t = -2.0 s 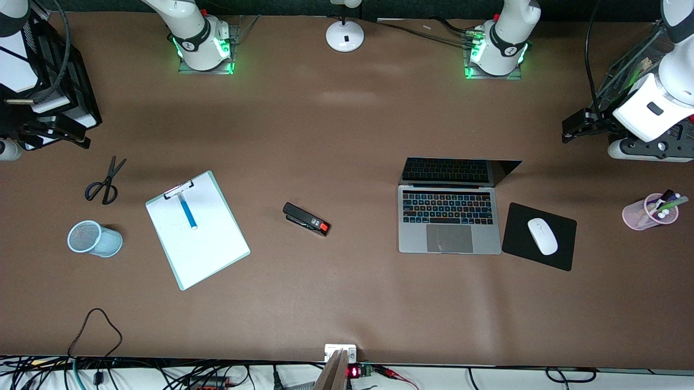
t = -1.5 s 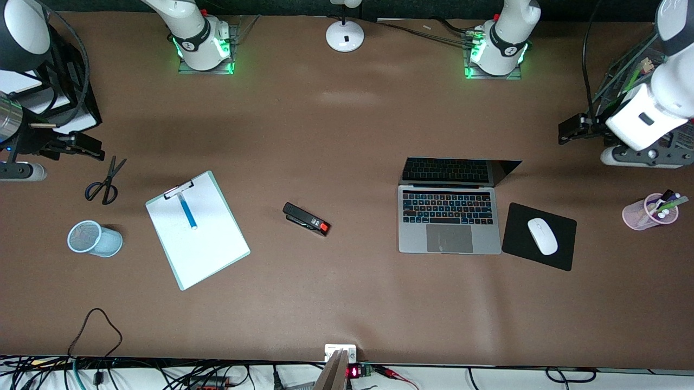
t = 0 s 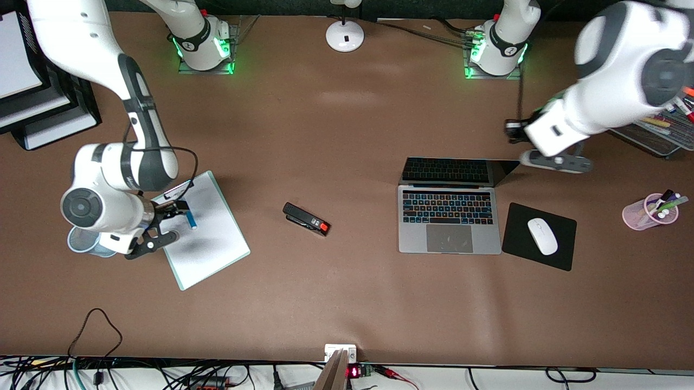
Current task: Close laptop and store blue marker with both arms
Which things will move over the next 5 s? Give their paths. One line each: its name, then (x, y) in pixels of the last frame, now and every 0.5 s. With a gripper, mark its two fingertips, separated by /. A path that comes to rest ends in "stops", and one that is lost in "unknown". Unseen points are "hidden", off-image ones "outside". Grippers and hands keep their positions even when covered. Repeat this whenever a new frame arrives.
silver laptop: (451, 206) (451, 206) (451, 206) (450, 209) (450, 214) (451, 217) stops
blue marker: (188, 211) (188, 211) (188, 211) (188, 211) (188, 211) (188, 211) (184, 211) (166, 209) (148, 207) (114, 218) (77, 230)
robot's left gripper: (511, 139)/(511, 140) (456, 126)/(456, 126) (455, 136)/(455, 136) (463, 167)/(463, 167) (467, 183)/(467, 183) (459, 199)/(460, 199) (453, 214)/(453, 214) (448, 225)/(449, 225) (449, 234)/(449, 234) (451, 237)/(451, 237) (459, 238)/(459, 238)
robot's right gripper: (153, 225)/(182, 213) (167, 236)/(194, 223) (178, 230)/(196, 221) (180, 228)/(195, 220) (183, 228)/(194, 222) (185, 227)/(194, 223) (188, 227)/(193, 224) (183, 233)/(188, 230) (155, 231)/(161, 228) (118, 234)/(124, 230) (71, 239)/(77, 233)

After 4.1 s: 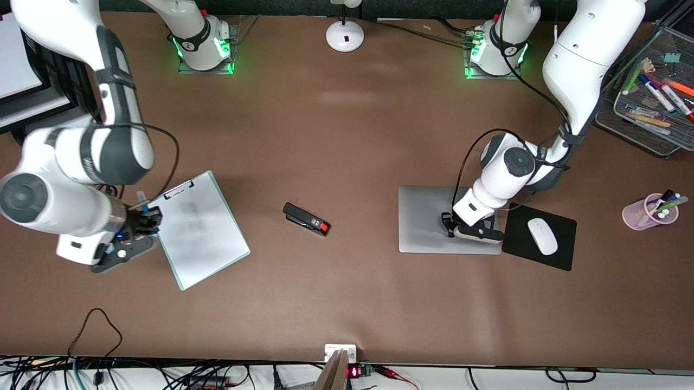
blue marker: (144, 207) (107, 220) (70, 233) (48, 231) (48, 230) (58, 232) (65, 230) (73, 227) (78, 226) (83, 226) (87, 229)
robot's left gripper: (449, 235)/(450, 235) (451, 237)/(452, 237) (462, 236)/(462, 236) (488, 210)/(489, 211) (500, 188)/(517, 192) (537, 164)/(577, 169) (541, 160)/(582, 166) (542, 155)/(584, 161) (552, 158)/(593, 162) (574, 146)/(617, 147) (569, 146)/(612, 146)
robot's right gripper: (149, 232)/(155, 229) (107, 235)/(113, 230) (68, 240)/(74, 233) (48, 241)/(53, 233) (47, 230)/(51, 223) (56, 229)/(60, 223) (63, 226)/(66, 220) (69, 225)/(72, 219) (81, 225)/(84, 220) stops

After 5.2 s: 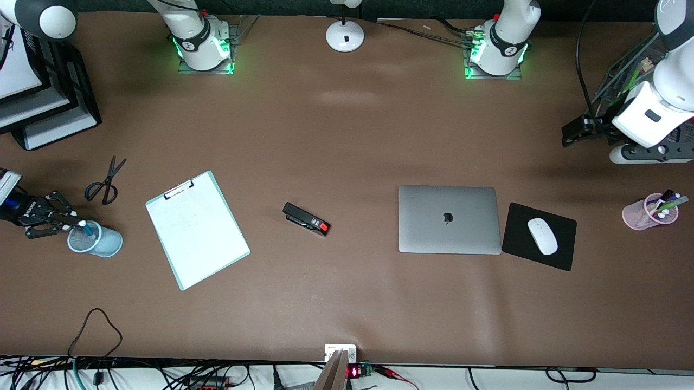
robot's left gripper: (564, 143)/(606, 142) (566, 138)/(608, 136) (568, 137)/(610, 134) (568, 136)/(611, 133) (569, 135)/(612, 132) (569, 135)/(611, 132) (568, 134)/(611, 132) (570, 131)/(613, 129) (572, 130)/(615, 127) (584, 128)/(627, 125) (585, 128)/(629, 126)
robot's right gripper: (85, 228)/(87, 223) (88, 231)/(90, 225) (83, 237)/(91, 223) (45, 242)/(63, 209) (27, 230)/(47, 193) (51, 215)/(74, 181) (65, 207)/(95, 183) (83, 182)/(118, 168) (53, 142)/(94, 144) (28, 134)/(71, 138) (27, 128)/(70, 132)

